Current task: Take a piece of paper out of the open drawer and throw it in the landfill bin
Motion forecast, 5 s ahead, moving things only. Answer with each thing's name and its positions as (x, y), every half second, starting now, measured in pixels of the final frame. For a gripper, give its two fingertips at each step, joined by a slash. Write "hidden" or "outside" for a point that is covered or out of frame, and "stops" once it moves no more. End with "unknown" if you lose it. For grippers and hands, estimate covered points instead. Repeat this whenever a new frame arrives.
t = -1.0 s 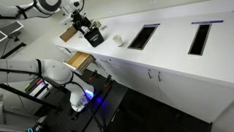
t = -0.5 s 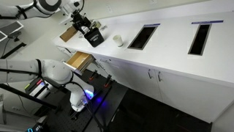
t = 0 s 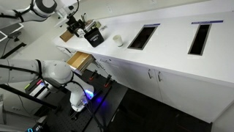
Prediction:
gripper: (87, 33)/(80, 36) (75, 39)/(68, 44) (75, 44)/(68, 49) (73, 49)/(67, 54) (73, 49)/(67, 54) (76, 53)/(71, 58) (78, 56)/(74, 60) (83, 56)/(78, 60) (84, 59)/(81, 61) (83, 60)/(83, 60) (78, 61)/(77, 61)

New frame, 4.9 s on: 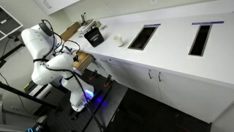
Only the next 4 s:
small white piece of paper: hidden hidden (72, 49) (77, 40) (80, 33) hidden hidden hidden hidden
gripper: (78, 61)/(78, 61) (71, 57)/(71, 57) (67, 46)/(67, 46) (70, 35)/(70, 35) (81, 31)/(81, 31) (85, 33)/(84, 33) (86, 34)/(82, 36) (79, 33)/(74, 37) (73, 33)/(68, 38)

